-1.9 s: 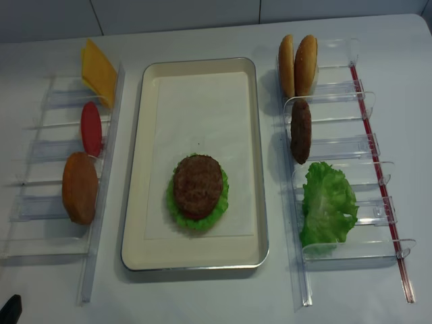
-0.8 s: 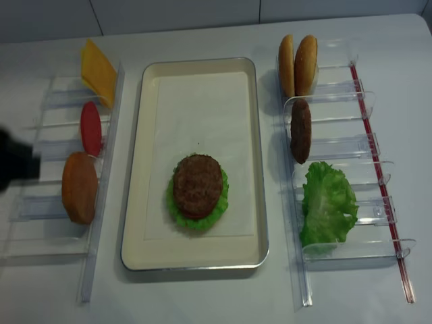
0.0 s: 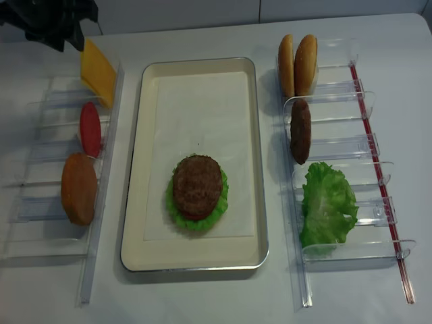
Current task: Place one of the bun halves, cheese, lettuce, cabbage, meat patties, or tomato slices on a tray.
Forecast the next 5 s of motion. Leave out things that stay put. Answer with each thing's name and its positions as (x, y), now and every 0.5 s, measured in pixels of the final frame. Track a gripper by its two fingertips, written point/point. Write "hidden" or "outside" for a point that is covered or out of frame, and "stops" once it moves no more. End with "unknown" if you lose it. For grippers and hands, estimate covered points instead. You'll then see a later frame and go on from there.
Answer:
orange cheese slice: (99, 73) (99, 73) (99, 73) (91, 48) (107, 34) (133, 57) (162, 102) (190, 147) (201, 170) (197, 178) (196, 178)
black robot gripper: (82, 50)/(61, 51) (92, 55)/(73, 56) (94, 62)/(82, 62) (88, 38)/(83, 38) (101, 19)/(97, 20) (125, 41)/(122, 43) (153, 88)/(152, 92) (182, 135)/(181, 141) (189, 161)/(189, 168) (182, 171)/(182, 178) (181, 171)/(180, 178)

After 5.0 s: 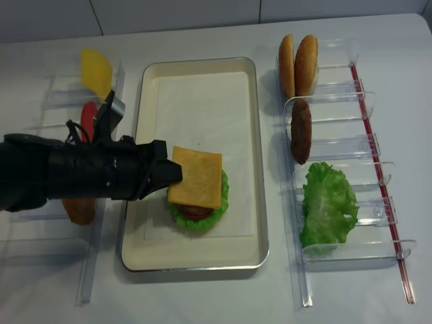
black robot gripper: (181, 171)/(180, 178) (186, 173)/(183, 179) (182, 173)/(176, 184) (145, 146)/(132, 150) (108, 136)/(89, 135) (68, 182)/(51, 180) (28, 228)/(12, 225) (15, 281)/(0, 274) (26, 310)/(8, 299) (47, 308)/(23, 295) (38, 304)/(14, 293)

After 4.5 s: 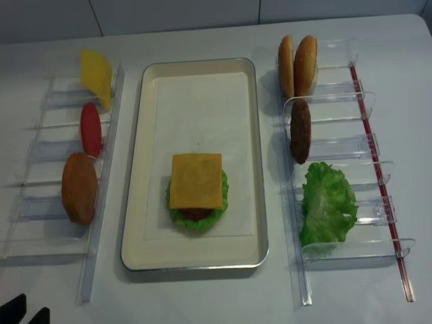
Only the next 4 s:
black robot gripper: (47, 308)/(24, 295) (38, 304)/(14, 293) (29, 299)/(5, 291) (26, 297)/(1, 290) stops

